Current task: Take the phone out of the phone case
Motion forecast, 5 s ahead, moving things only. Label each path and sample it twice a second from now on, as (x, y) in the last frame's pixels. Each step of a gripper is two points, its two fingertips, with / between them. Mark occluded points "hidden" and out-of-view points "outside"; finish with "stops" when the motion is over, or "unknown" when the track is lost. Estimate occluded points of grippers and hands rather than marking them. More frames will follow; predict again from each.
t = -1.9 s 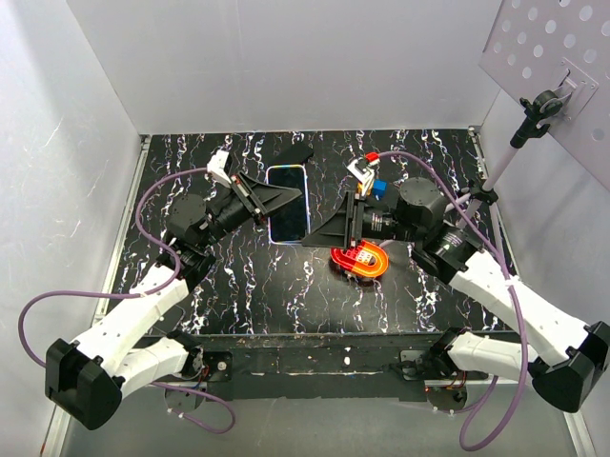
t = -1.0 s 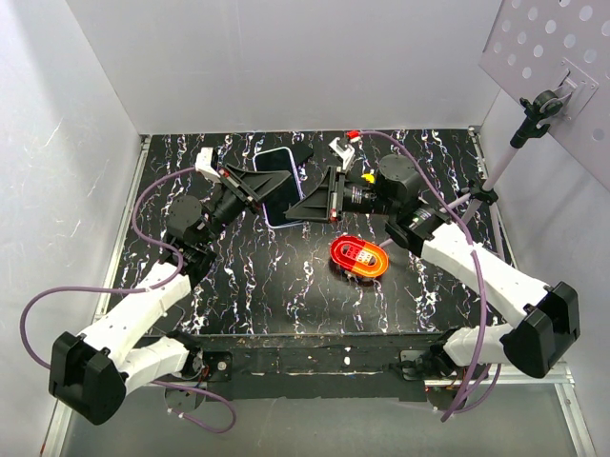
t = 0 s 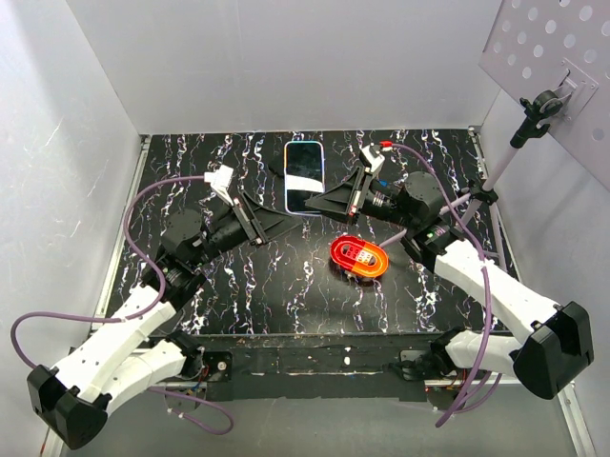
blue-edged smartphone: (304, 178) (309, 177) (311, 175) (312, 175) (313, 184) (325, 200) (338, 215) (333, 225) (329, 244) (325, 231) (335, 182)
lavender phone case: (304, 178) (309, 177) (308, 174) (306, 170) (280, 181) (263, 188) (262, 188) (254, 179) (236, 170) (231, 168) (231, 168)
robot's left gripper: (298, 219)/(302, 217) (305, 213)/(306, 213) (304, 213)/(306, 214) (291, 223)/(293, 223) (254, 210)/(283, 214) (248, 223)/(273, 205) (257, 227)/(261, 203) (253, 197)/(253, 191) (215, 190)/(217, 168) (248, 211)/(263, 187) (243, 244)/(265, 231)
robot's right gripper: (306, 202)/(306, 202) (310, 204)/(310, 204) (314, 202)/(314, 202) (314, 204)/(314, 204) (314, 209)/(314, 209) (326, 228)/(326, 228) (340, 244)/(340, 244) (336, 247)/(336, 247) (332, 266)/(332, 266) (329, 266)/(329, 266) (336, 191)/(336, 191)

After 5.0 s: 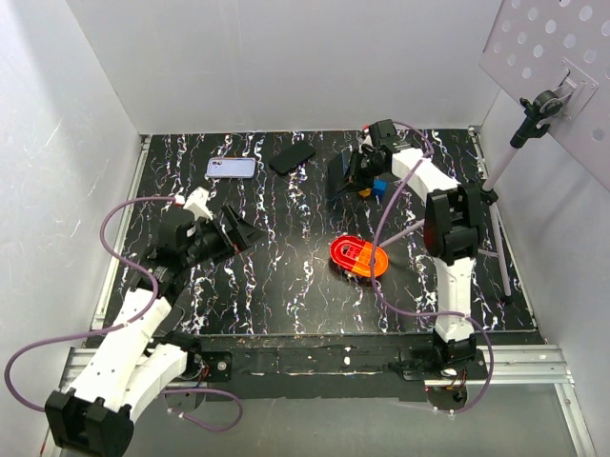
pink-edged smartphone: (292, 158) (292, 158) (292, 158) (292, 158) (292, 158) (292, 158) (294, 160) (297, 163) (300, 166) (301, 167) (289, 209)
black phone case: (292, 158) (292, 158) (292, 158) (292, 158) (292, 158) (292, 158) (294, 160) (297, 163) (300, 166) (301, 167) (289, 209)
robot's left gripper: (243, 244)/(265, 232) (242, 250)/(265, 239) (248, 235)/(271, 224) (263, 199)/(287, 187) (260, 170)/(281, 159) (267, 161)/(283, 146) (277, 167)/(295, 155) (283, 177)/(309, 175) (282, 177)/(303, 178) (282, 179)/(303, 181) (261, 229)/(290, 233)
robot's right gripper: (338, 191)/(338, 191) (340, 195)/(340, 195) (343, 191)/(351, 194) (332, 227)/(343, 227) (342, 244)/(352, 244) (350, 245)/(360, 245) (353, 245)/(363, 245) (357, 246)/(366, 246) (359, 248)/(368, 248) (360, 247)/(369, 247) (354, 249)/(363, 249)

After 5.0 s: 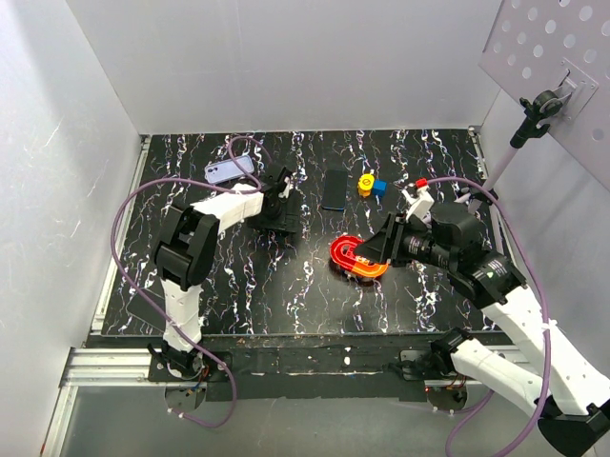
pink-edged smartphone: (288, 211) (284, 211) (281, 232) (292, 241) (296, 246) (309, 235) (316, 224) (314, 223) (312, 227) stops
black phone case: (288, 211) (284, 211) (281, 232) (292, 241) (296, 246) (309, 235) (316, 224) (314, 223) (312, 227) stops
robot's left gripper: (261, 230)/(290, 233) (273, 210)/(296, 215) (271, 228)/(293, 222) (285, 246)/(300, 228) (292, 255)/(307, 238) (282, 229)/(302, 215) (309, 218)/(317, 209) (321, 205)/(321, 204) (322, 208)/(322, 207) (324, 213)/(323, 212) (325, 214)/(323, 213)
robot's right gripper: (355, 249)/(363, 249) (360, 251)/(369, 251) (340, 259)/(349, 260) (298, 268)/(308, 267) (298, 261)/(300, 261) (309, 250)/(310, 250) (317, 238)/(317, 239) (320, 247)/(321, 247) (329, 263)/(328, 261) (320, 270)/(320, 270) (316, 271)/(316, 271)

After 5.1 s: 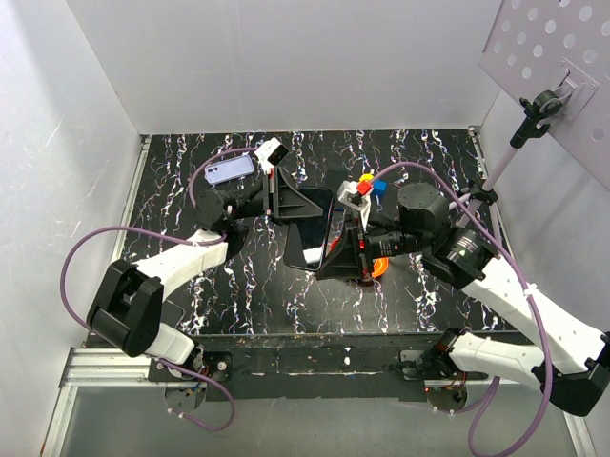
pink-edged smartphone: (309, 229) (309, 223) (314, 215) (313, 190) (314, 184) (316, 183) (319, 187) (322, 200) (316, 213) (315, 201) (315, 203)
black phone case: (309, 229) (309, 223) (314, 215) (313, 190) (314, 184) (316, 183) (319, 187) (322, 200) (316, 213) (315, 201) (315, 203)
robot's left gripper: (326, 213)/(325, 212) (336, 200)/(334, 198) (330, 197)/(328, 195) (316, 167)/(314, 165) (316, 160)/(314, 159) (319, 162)/(317, 160) (327, 165)/(324, 163) (334, 176)/(331, 174) (328, 192)/(325, 190) (327, 182)/(326, 181) (327, 184)/(326, 182)
robot's right gripper: (316, 270)/(316, 270) (323, 251)/(323, 251) (333, 238)/(337, 235) (306, 250)/(311, 240) (306, 225)/(312, 219) (302, 218)/(306, 216) (303, 221)/(307, 216) (321, 215)/(322, 214) (337, 241)/(348, 232) (327, 255)/(332, 246) (320, 249)/(322, 245)

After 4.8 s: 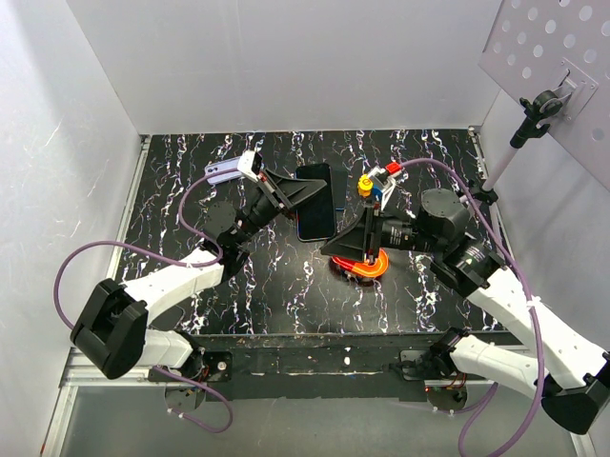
pink-edged smartphone: (315, 202) (315, 204) (323, 201) (322, 190) (326, 188) (322, 208) (319, 209) (319, 208) (318, 207) (317, 205) (318, 201)
black phone case: (315, 202) (315, 204) (323, 201) (322, 190) (326, 188) (322, 208) (319, 209) (319, 208) (318, 207) (317, 205) (318, 201)
robot's left gripper: (327, 183)/(326, 181) (328, 186)/(327, 184) (339, 184)/(337, 182) (335, 177)/(333, 175) (341, 166)/(339, 164) (336, 192)/(335, 190) (332, 190)/(331, 188) stops
robot's right gripper: (321, 249)/(324, 245) (318, 246)/(319, 244) (321, 245)/(321, 244) (318, 236)/(319, 234) (334, 222)/(336, 221) (337, 261)/(351, 255) (334, 241)/(337, 240) (332, 234)/(337, 234) (331, 233)/(335, 233) (330, 236)/(335, 236) (323, 227)/(324, 227)

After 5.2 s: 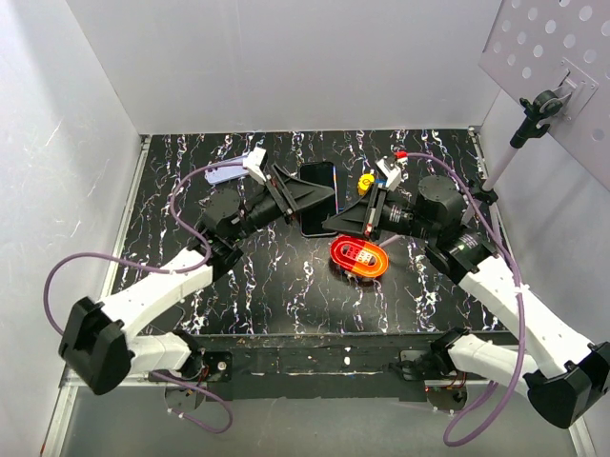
pink-edged smartphone: (318, 199) (337, 187) (338, 186) (339, 186) (340, 188) (340, 202) (340, 220) (343, 224) (337, 221) (323, 209) (312, 188)
black phone case: (318, 199) (337, 187) (338, 186) (338, 188) (338, 191) (305, 196) (240, 206) (231, 209) (234, 197) (235, 191) (235, 191)
robot's left gripper: (332, 200)/(333, 190) (318, 216)/(323, 216) (326, 218)/(328, 218) (325, 220)/(329, 220) (329, 218)/(333, 216) (330, 202)/(331, 201) (229, 214)/(229, 212) (231, 209)/(231, 207) (239, 194)/(236, 182) (245, 219)/(242, 189) (244, 240)/(261, 214)
robot's right gripper: (325, 223)/(325, 223) (344, 209)/(344, 209) (344, 210)/(344, 210) (344, 208)/(344, 208) (344, 210)/(344, 210) (345, 226)/(345, 226) (346, 245)/(346, 245) (350, 248)/(350, 248) (346, 245)/(346, 245) (326, 221)/(326, 221) (311, 204)/(311, 204)

